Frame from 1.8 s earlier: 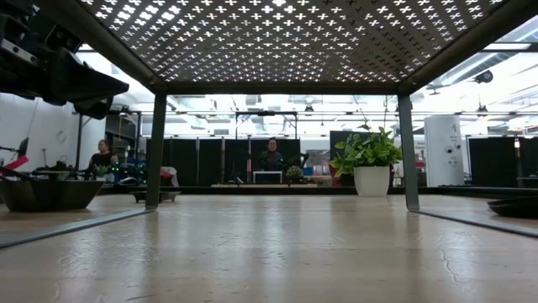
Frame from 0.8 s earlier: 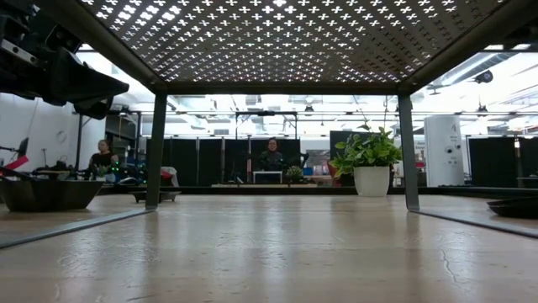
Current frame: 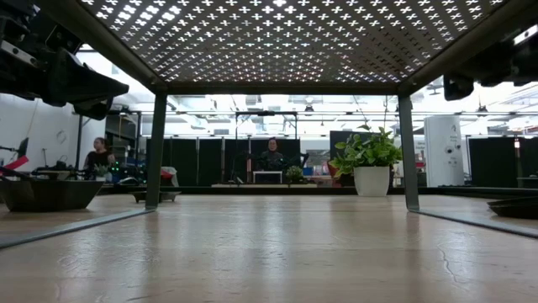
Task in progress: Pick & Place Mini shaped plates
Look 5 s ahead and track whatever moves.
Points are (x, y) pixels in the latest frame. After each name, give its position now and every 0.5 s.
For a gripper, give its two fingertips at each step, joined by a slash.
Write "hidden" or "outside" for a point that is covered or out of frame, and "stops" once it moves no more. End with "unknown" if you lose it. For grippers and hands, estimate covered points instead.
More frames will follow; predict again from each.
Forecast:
small metal tart plate: (156, 196) (156, 196) (156, 196) (156, 196) (156, 196) (156, 196) (156, 196) (156, 196) (156, 196) (157, 196) (157, 183)
robot's left gripper: (124, 87)/(124, 87) (124, 87)/(124, 87) (124, 87)/(124, 87) (130, 77)/(130, 77) (133, 103)/(132, 101) (134, 132)/(133, 134) (148, 144)/(146, 149) (153, 164)/(149, 169) (155, 175)/(152, 182) (160, 179)/(157, 184) (157, 177)/(157, 177)
robot's right gripper: (425, 63)/(425, 63) (424, 80)/(424, 80) stops

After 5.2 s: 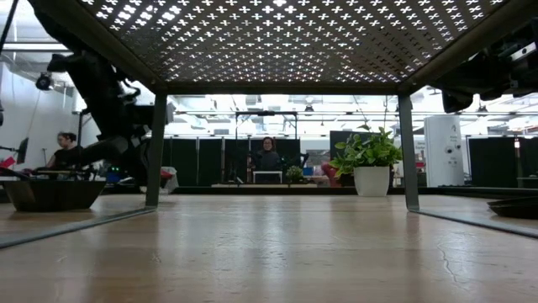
small metal tart plate: (156, 178) (168, 131) hidden hidden hidden hidden hidden hidden hidden hidden hidden
robot's left gripper: (156, 169)/(156, 169) (166, 112)/(166, 112) (197, 56)/(197, 56) (222, 33)/(222, 33) (246, 6)/(246, 6) outside (279, 11)/(279, 11) (281, 18)/(281, 18) (278, 19)/(278, 19) (279, 14)/(279, 14) (279, 14)/(279, 14)
robot's right gripper: (424, 79)/(424, 79) (424, 79)/(424, 79) (424, 79)/(424, 79) (424, 79)/(424, 79) (424, 79)/(424, 79) (423, 69)/(423, 69) (427, 27)/(427, 27) (402, 26)/(399, 31) (354, 23)/(350, 27) (326, 23)/(322, 26) (324, 28)/(321, 30)

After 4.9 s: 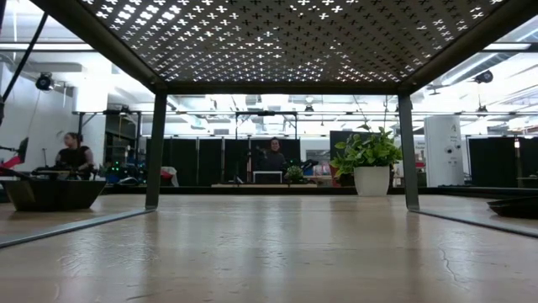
robot's left gripper: (279, 15)/(279, 15) (280, 12)/(280, 12) (282, 9)/(282, 9) (283, 8)/(283, 8) (284, 9)/(285, 6) outside (273, 8)/outside (258, 5)/outside (255, 1)/outside stops
robot's right gripper: (324, 30)/(320, 32) (325, 29)/(325, 29) (330, 19)/(328, 20) (331, 17)/(328, 19) (331, 16)/(331, 16) (343, 13)/(343, 13) outside outside outside (386, 4)/(386, 4) (388, 2)/(382, 6)

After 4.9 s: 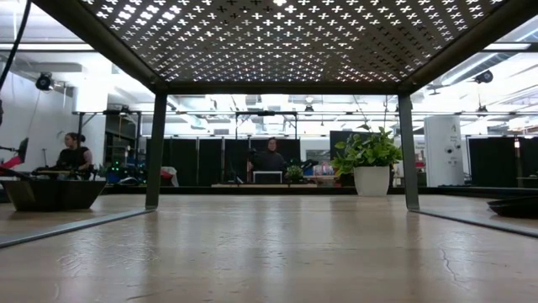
robot's left gripper: (255, 1)/outside outside outside outside outside outside (125, 9)/outside (108, 21)/(90, 5) (107, 35)/(89, 21) (107, 50)/(88, 36) (106, 54)/(88, 39)
robot's right gripper: (387, 4)/(382, 7) (386, 2)/(379, 5) outside (430, 0)/(430, 0) (457, 63)/(457, 64) (483, 104)/(488, 109) (507, 133)/(513, 137) (517, 156)/(524, 157) outside outside outside

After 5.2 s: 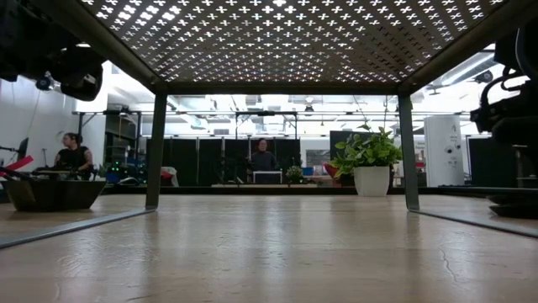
shallow black oval plate: (519, 201) (517, 201) (507, 182) (488, 126) hidden hidden hidden hidden hidden hidden hidden
robot's right gripper: outside outside (527, 184)/(527, 184) (498, 120)/(498, 120) (453, 38)/(453, 38) outside outside outside outside outside outside/(414, 3)

